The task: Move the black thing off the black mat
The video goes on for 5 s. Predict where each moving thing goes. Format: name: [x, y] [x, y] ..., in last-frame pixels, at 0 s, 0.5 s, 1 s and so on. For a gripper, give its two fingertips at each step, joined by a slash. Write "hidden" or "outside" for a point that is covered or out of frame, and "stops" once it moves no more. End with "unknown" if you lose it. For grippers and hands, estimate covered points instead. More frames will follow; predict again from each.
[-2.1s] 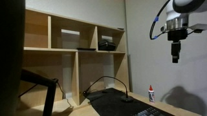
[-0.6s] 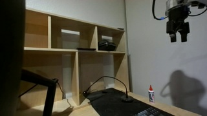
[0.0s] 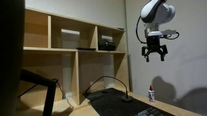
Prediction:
gripper: [162, 61]/[149, 62] [157, 66]/[143, 66] [146, 70]/[135, 69] [142, 76]/[132, 75] [133, 80]/[126, 78] [133, 82]/[126, 79] [130, 91]/[125, 87] [130, 94]/[125, 90] [130, 95]/[125, 91] [129, 97]/[124, 93] [128, 97]/[125, 95]

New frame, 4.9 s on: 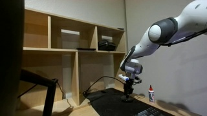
black gooseneck microphone: [113, 90] [114, 94] [115, 97] [116, 95] [116, 91] [116, 90] [117, 90] [117, 90] [117, 90] [117, 91] [117, 93]
gripper: [128, 97]/[125, 95] [128, 97]/[127, 96] [128, 92]/[127, 91] [128, 88]/[125, 87] [133, 93]/[128, 91] [132, 96]/[131, 95] [133, 96]/[131, 95] [132, 94]/[128, 91] [130, 94]/[126, 91] [128, 94]/[127, 93] [128, 94]/[127, 93]

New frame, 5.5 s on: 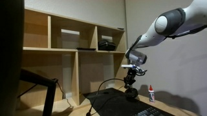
black gooseneck microphone: [117, 94] [112, 97] [108, 99] [101, 94] [97, 92] [93, 99] [91, 110] [87, 106] [83, 104] [82, 104] [81, 103]
gripper: [126, 89]/[126, 89] [121, 85]/[120, 85] [117, 88]/[116, 88] [110, 84]/[109, 84] [105, 77]/[104, 77] [108, 78]/[104, 79] [122, 83]/[112, 84] [127, 87]/[116, 89] [121, 88]/[110, 89] [115, 88]/[105, 89] [115, 93]/[104, 94]

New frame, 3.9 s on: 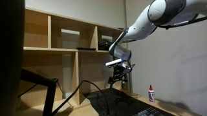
black gooseneck microphone: [83, 104] [82, 104] [81, 103] [81, 103] [81, 103] [81, 103] [92, 107] [103, 111] [102, 109] [95, 104] [94, 104]
gripper: [122, 88]/[112, 90] [117, 88]/[106, 88] [115, 89]/[105, 90] [110, 106]/[99, 106] [110, 109]/[103, 109] [109, 108]/[107, 108] [110, 105]/[108, 105] [107, 94]/[105, 94] [110, 97]/[101, 99] [118, 99]/[106, 102] [120, 101]/[108, 105]

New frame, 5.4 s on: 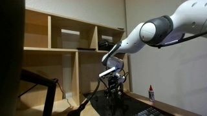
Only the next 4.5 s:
black gooseneck microphone: [94, 104] [89, 104] [85, 102] [75, 87] [74, 88] [61, 97] [58, 99] stops
gripper: [119, 100]/[110, 103] [116, 99]/[113, 100] [116, 100]/[115, 100] [108, 89]/[107, 90] [101, 83]/[100, 83] [91, 97]/[91, 97] [84, 98]/[83, 98] [85, 97]/[82, 98] [101, 93]/[92, 96] [112, 90]/[103, 93]

